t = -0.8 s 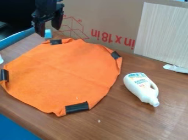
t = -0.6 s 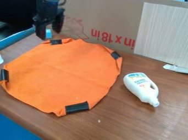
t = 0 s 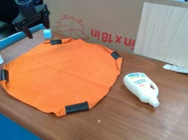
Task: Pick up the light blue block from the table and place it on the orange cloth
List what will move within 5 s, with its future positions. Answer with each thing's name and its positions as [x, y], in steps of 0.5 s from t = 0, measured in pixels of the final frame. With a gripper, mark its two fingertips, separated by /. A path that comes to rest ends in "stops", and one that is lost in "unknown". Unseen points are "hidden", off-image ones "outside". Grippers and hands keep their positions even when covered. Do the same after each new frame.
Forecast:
light blue block: [48, 34] [48, 34] [48, 34] [48, 34] [48, 34] [48, 34] [48, 34] [48, 34] [49, 34] [50, 27] [51, 22]
black robot gripper: [31, 38]/[48, 29] [31, 37]/[48, 28] [36, 32]/[52, 24] [38, 30]/[54, 23] [39, 31]/[54, 24] [39, 31]/[54, 25] [41, 33]/[56, 27] [42, 35]/[56, 29] [44, 34]/[54, 30] [45, 28]/[54, 24] [46, 23]/[55, 18]

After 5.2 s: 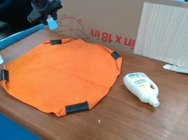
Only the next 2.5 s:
light blue block: [52, 24] [51, 29] [50, 33] [51, 39] [52, 43] [53, 46]
black robot gripper: [46, 25]/[56, 20] [45, 30]/[55, 26] [45, 34]/[55, 30] [44, 38]/[56, 33] [43, 40]/[57, 33] [42, 41]/[58, 32]

